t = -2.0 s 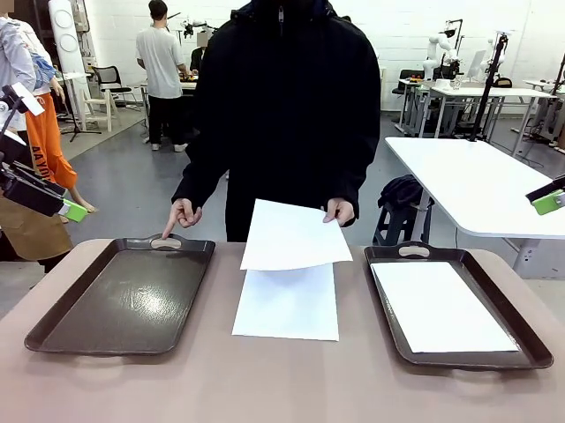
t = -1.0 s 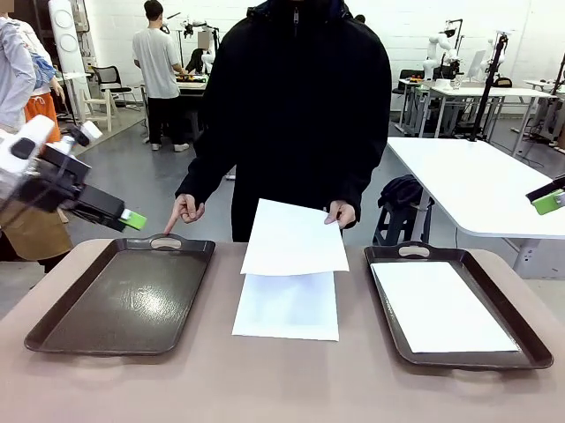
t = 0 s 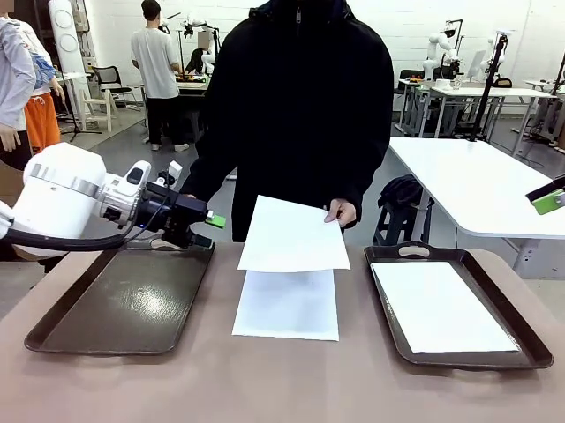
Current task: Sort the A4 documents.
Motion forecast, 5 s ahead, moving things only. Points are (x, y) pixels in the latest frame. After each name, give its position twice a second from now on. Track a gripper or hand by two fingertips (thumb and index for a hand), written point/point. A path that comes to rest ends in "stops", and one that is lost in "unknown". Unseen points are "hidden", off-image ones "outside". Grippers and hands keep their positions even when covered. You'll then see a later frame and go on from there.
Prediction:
white A4 sheet: (292, 238) (290, 236) (289, 236) (289, 236) (288, 236) (288, 237) (288, 240) (287, 243) (280, 247) (273, 250) (272, 250)
hand on the right: (325, 221)/(330, 219) (324, 220)/(329, 219) (323, 220)/(328, 219) (323, 220)/(328, 219) (323, 220)/(328, 218) (324, 220)/(328, 219) (326, 220)/(330, 222) (329, 222)/(332, 227) (335, 233)/(340, 236) (341, 243)/(347, 246) (341, 243)/(347, 246)
robot's left gripper: (226, 224)/(214, 243) (245, 224)/(234, 244) (258, 220)/(248, 240) (270, 221)/(260, 243) (273, 219)/(266, 236) (273, 225)/(271, 231) stops

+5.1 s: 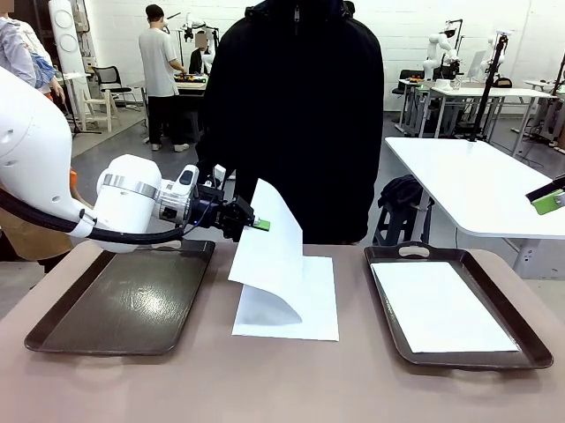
white A4 sheet: (272, 250) (227, 240) (196, 247) (169, 259) (156, 269) (149, 276) (145, 279) (142, 282) (138, 287) (135, 291) (133, 292)
hand on the left: outside outside outside (196, 213)/(175, 228) (195, 216)/(175, 230) (196, 217)/(173, 231) (195, 217)/(170, 233) (194, 216)/(169, 234) (193, 215)/(168, 233) (192, 211)/(168, 229) (204, 214)/(187, 225)
robot's left gripper: (271, 226)/(271, 227) (230, 215)/(230, 216) (185, 217)/(185, 218) (166, 231)/(166, 231) (151, 241)/(151, 242) (145, 260)/(145, 260) (132, 261)/(132, 261) (125, 270)/(125, 271) (121, 273)/(121, 273) (125, 273)/(119, 276) (126, 267)/(108, 277)

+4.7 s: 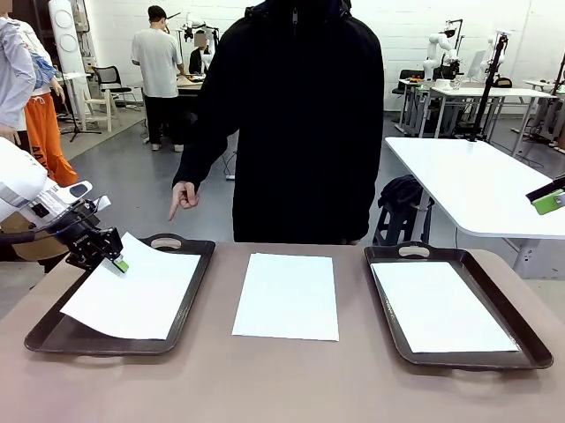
hand on the left: (192, 204)/(169, 220) (212, 222)/(199, 229) (226, 234)/(218, 236) (230, 239)/(221, 241) (230, 239)/(221, 241) (230, 236)/(221, 239) (236, 214)/(229, 225) (250, 184)/(251, 205) (264, 179)/(265, 202) (263, 207)/(257, 231) (261, 235)/(248, 260)
hand on the right: (341, 242)/(347, 246) (340, 242)/(346, 246) (340, 243)/(346, 246) (340, 243)/(346, 246) (341, 244)/(347, 246) (340, 243)/(346, 246) (332, 222)/(337, 228) (321, 189)/(320, 202) (317, 187)/(313, 205) (318, 216)/(323, 234) (320, 244)/(332, 263)
robot's left gripper: (126, 270)/(115, 277) (125, 263)/(102, 275) (125, 257)/(96, 272) (124, 254)/(94, 268) (125, 255)/(95, 269) (125, 255)/(95, 269) (126, 254)/(96, 268) (152, 215)/(136, 214) (105, 210)/(115, 202) (114, 194)/(120, 185) (122, 189)/(119, 180)

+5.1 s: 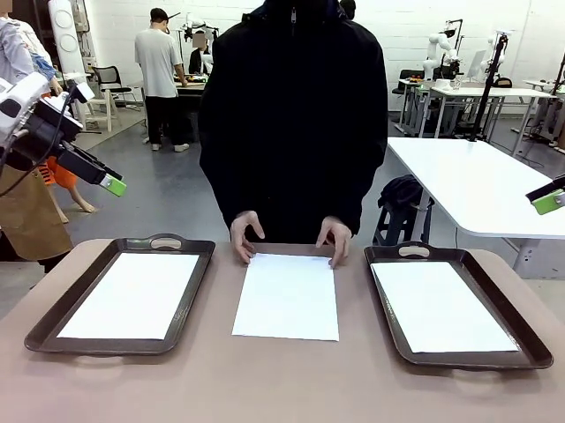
white A4 sheet: (289, 296) (289, 293) (290, 290) (285, 266) (278, 240) (272, 229) (274, 230) (278, 230) (285, 227) (293, 223) (292, 220)
hand on the left: (263, 237)/(250, 261) (269, 241)/(254, 256) (274, 244)/(258, 252) (264, 233)/(259, 233) (251, 219)/(258, 213) (241, 213)/(247, 209) (223, 214)/(230, 217) (201, 219)/(199, 231) (181, 229)/(159, 250) stops
hand on the right: (318, 246)/(332, 266) (317, 246)/(331, 267) (317, 246)/(330, 267) (314, 235)/(319, 241) (311, 222)/(306, 214) (307, 215)/(302, 208) (308, 216)/(303, 209) (310, 215)/(305, 208) (317, 213)/(313, 206) (328, 210)/(323, 203) (328, 209)/(323, 201)
robot's left gripper: (123, 190)/(120, 181) (124, 192)/(121, 183) (124, 192)/(121, 183) (124, 192)/(121, 183) (124, 192)/(121, 183) (124, 192)/(121, 183) (124, 192)/(121, 183) (124, 192)/(121, 183) (124, 192)/(121, 183) (124, 192)/(121, 183) (153, 186)/(151, 188)

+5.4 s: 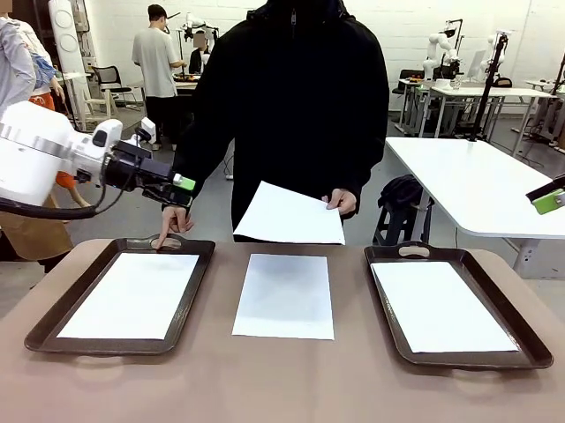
white A4 sheet: (290, 217) (285, 216) (287, 217) (289, 217) (290, 218) (291, 219) (292, 221) (291, 224) (291, 227) (289, 230) (285, 234)
robot's left gripper: (193, 187)/(190, 201) (223, 189)/(219, 209) (242, 194)/(236, 216) (257, 191)/(250, 219) (266, 195)/(258, 224) (270, 202)/(264, 224) (270, 208)/(267, 217) (269, 213)/(269, 213) stops

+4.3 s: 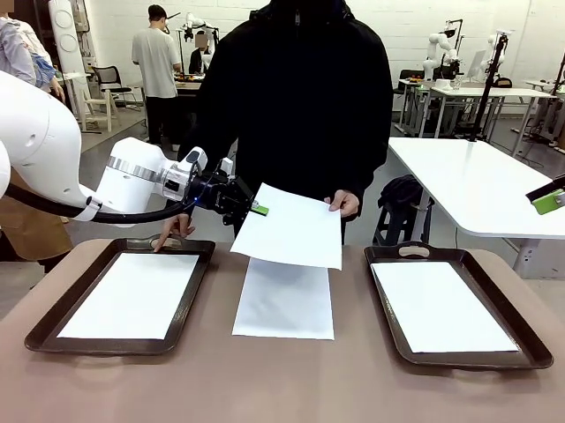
white A4 sheet: (290, 228) (287, 232) (283, 236) (226, 242) (183, 253) (159, 257) (152, 264) (144, 276) (139, 279) (139, 282) (139, 284)
hand on the left: (184, 235)/(154, 251) (184, 229)/(156, 245) (184, 222)/(157, 239) (185, 219)/(159, 235) (188, 219)/(164, 234) (189, 219)/(166, 233) stops
hand on the right: (330, 210)/(326, 201) (331, 209)/(326, 200) (331, 208)/(326, 199) (333, 209)/(320, 209) (337, 212)/(324, 211) (338, 214)/(325, 214) (333, 222)/(324, 223) (319, 238)/(325, 241) (341, 242)/(347, 245) stops
robot's left gripper: (269, 213)/(269, 213) (269, 213)/(269, 213) (268, 214)/(268, 214) (225, 210)/(225, 210) (183, 217)/(182, 217) (160, 219)/(160, 220) (148, 230)/(148, 230) (129, 251)/(129, 251) (131, 258)/(131, 258) (125, 264)/(124, 264) (122, 266)/(122, 266)

